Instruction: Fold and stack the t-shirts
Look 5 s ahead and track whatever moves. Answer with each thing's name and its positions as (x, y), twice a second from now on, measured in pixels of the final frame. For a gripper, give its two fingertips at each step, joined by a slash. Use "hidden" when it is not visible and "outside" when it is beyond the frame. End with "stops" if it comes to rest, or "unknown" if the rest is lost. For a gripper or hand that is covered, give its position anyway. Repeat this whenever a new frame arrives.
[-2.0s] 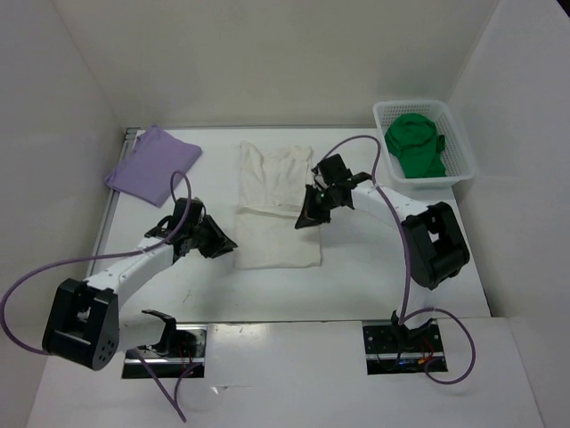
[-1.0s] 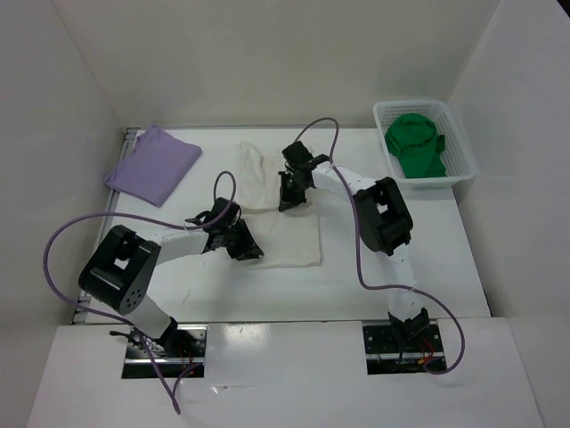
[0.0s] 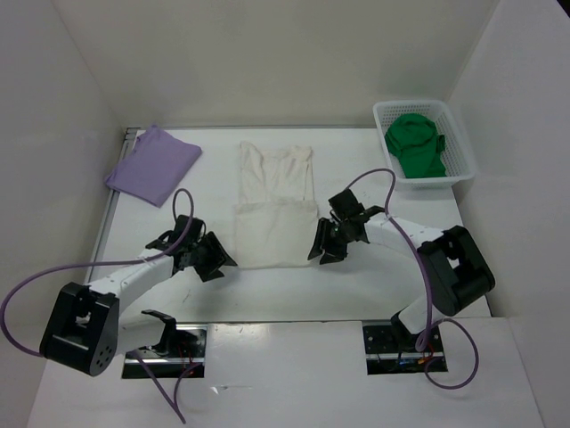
white t-shirt: (277, 208) (277, 208) (277, 208) (278, 212) (281, 207) (281, 188) (281, 187) (281, 189) (280, 198) (278, 217) (277, 219)
robot's left gripper: (224, 274)/(235, 264) (231, 269)/(238, 264) (237, 265)/(237, 265) (234, 267)/(234, 267) (239, 209)/(239, 209) (236, 162)/(236, 162) (228, 145)/(235, 138) (266, 203)/(272, 199) (258, 243)/(263, 239) (253, 206)/(260, 201) (234, 198)/(242, 190)
robot's right gripper: (309, 258)/(319, 261) (313, 264)/(320, 268) (315, 264)/(315, 264) (315, 270)/(315, 270) (322, 201)/(322, 201) (313, 158)/(313, 158) (306, 135)/(312, 138) (296, 202)/(296, 202) (298, 232)/(298, 232) (288, 197)/(288, 197) (290, 200)/(290, 200)

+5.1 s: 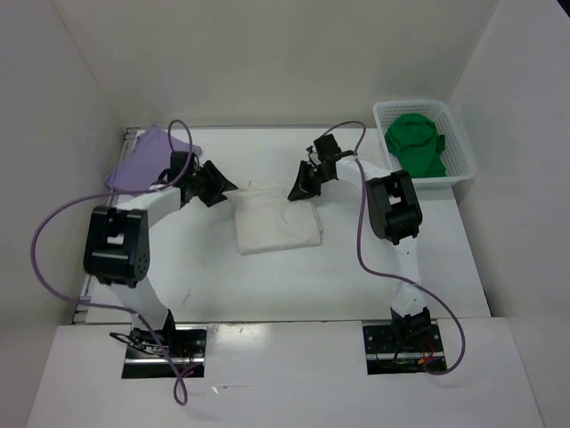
white t-shirt: (277, 218) (284, 218) (288, 206) (198, 170) (165, 158) stops
robot's left gripper: (228, 197)/(237, 188) (231, 221)/(244, 210) (268, 197)/(268, 197) (169, 123)/(176, 112) (146, 192)/(154, 167) (249, 228)/(259, 221) (246, 237)/(259, 231) (246, 239)/(261, 233) (247, 238)/(261, 231) (246, 230)/(260, 223) (246, 229)/(260, 222)
robot's right gripper: (289, 198)/(290, 199) (290, 182)/(299, 186) (316, 190)/(325, 195) (322, 196)/(332, 203) (322, 195)/(335, 204) (367, 135)/(369, 137) (411, 139)/(421, 148) (406, 136)/(410, 141) (404, 141)/(404, 141) (405, 125)/(406, 125) (397, 148)/(406, 155)

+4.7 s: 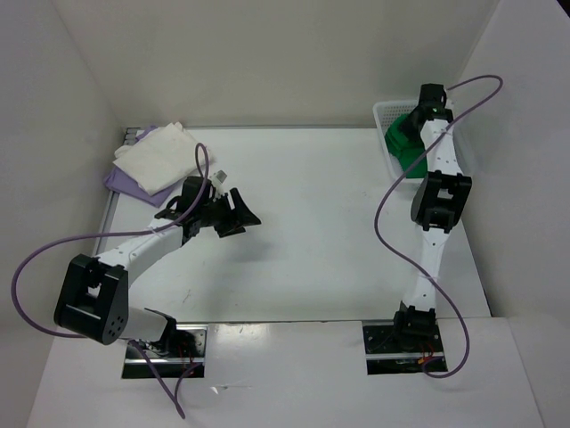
green t-shirt: (417, 145) (416, 145) (416, 145) (417, 143) (358, 87) (285, 241) (278, 265) stops
robot's left gripper: (246, 229)/(260, 222) (246, 229)/(260, 222) (246, 231)/(260, 223) (247, 221)/(260, 213) (234, 187)/(244, 175) (187, 193)/(194, 178) (221, 222)/(232, 216) (248, 258)/(264, 256) (263, 247)/(263, 247) (258, 225)/(261, 224) (248, 248)/(261, 246)
robot's right gripper: (401, 134)/(409, 141) (399, 137)/(407, 144) (399, 145)/(402, 148) (407, 120)/(407, 120) outside (324, 96)/(324, 96) (334, 171)/(335, 173) (335, 202)/(343, 209) (330, 213)/(336, 218) (329, 210)/(332, 213) (327, 209)/(331, 212)

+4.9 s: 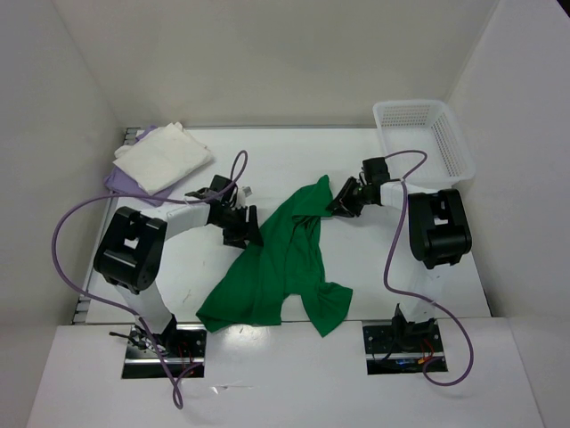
green t-shirt: (279, 267) (279, 259) (265, 223) (265, 223) (265, 223) (265, 223) (262, 217) (265, 172) (281, 146) (279, 127) (265, 84)
robot's left gripper: (247, 247)/(262, 244) (257, 234)/(257, 234) (231, 184)/(251, 175) (212, 227)/(214, 225) (216, 265)/(222, 253) (226, 259)/(228, 254) (222, 231)/(222, 231) (167, 87)/(167, 87) (149, 56)/(149, 56) (177, 71)/(177, 71) (138, 49)/(138, 49)
robot's right gripper: (327, 208)/(331, 212) (329, 210)/(329, 210) (333, 186)/(333, 186) (336, 204)/(336, 204) (334, 207)/(334, 207) (334, 207)/(334, 207) (336, 204)/(336, 204) (381, 85)/(381, 85) (434, 3)/(434, 3) (382, 45)/(382, 45) (384, 13)/(384, 13)

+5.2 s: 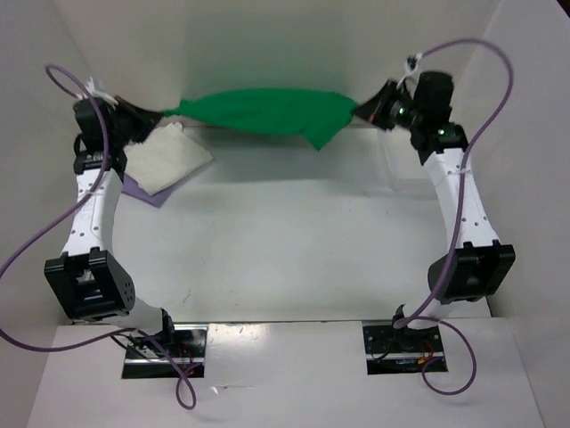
green t-shirt: (272, 112) (279, 183) (282, 192) (280, 183) (278, 177) (278, 176) (278, 176) (278, 176) (278, 176) (279, 177) (286, 192)
robot's left gripper: (162, 113)/(162, 113) (188, 222)/(188, 222) (188, 238)/(188, 238) (186, 207)/(186, 207) (184, 195)/(184, 195) (180, 194)/(184, 188) (181, 214)/(183, 212) (188, 223)/(192, 216) (191, 218)/(191, 218) (189, 219)/(189, 219) (189, 236)/(189, 236)
robot's right gripper: (353, 110)/(353, 110) (368, 226)/(368, 226) (372, 241)/(372, 241) (366, 189)/(366, 189) (362, 158)/(362, 158) (357, 155)/(358, 156) (365, 180)/(365, 180) (364, 208)/(372, 215) (367, 207)/(374, 215) (373, 211)/(373, 211) (384, 228)/(384, 228)

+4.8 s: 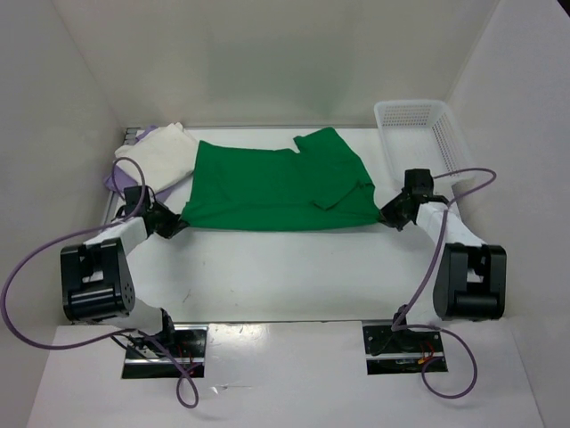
green t-shirt: (284, 186) (291, 204) (296, 218) (296, 218) (296, 218) (296, 218) (296, 218) (296, 218) (295, 218) (288, 227) (284, 235)
robot's left gripper: (187, 224)/(187, 224) (195, 252)/(195, 252) (185, 253)/(198, 232) (232, 239)/(233, 238) (243, 244)/(244, 243) (237, 246)/(238, 245) (234, 244)/(236, 243) (257, 242)/(257, 242) (254, 252)/(254, 252) (245, 263)/(245, 263) (230, 263)/(230, 263)
robot's right gripper: (380, 220)/(380, 220) (392, 239)/(392, 240) (388, 230)/(391, 232) (341, 237)/(346, 240) (338, 237)/(345, 242) (337, 231)/(338, 231) (319, 200)/(325, 205) (317, 240)/(317, 240) (308, 247)/(308, 247) (301, 258)/(301, 258) (300, 265)/(302, 266)

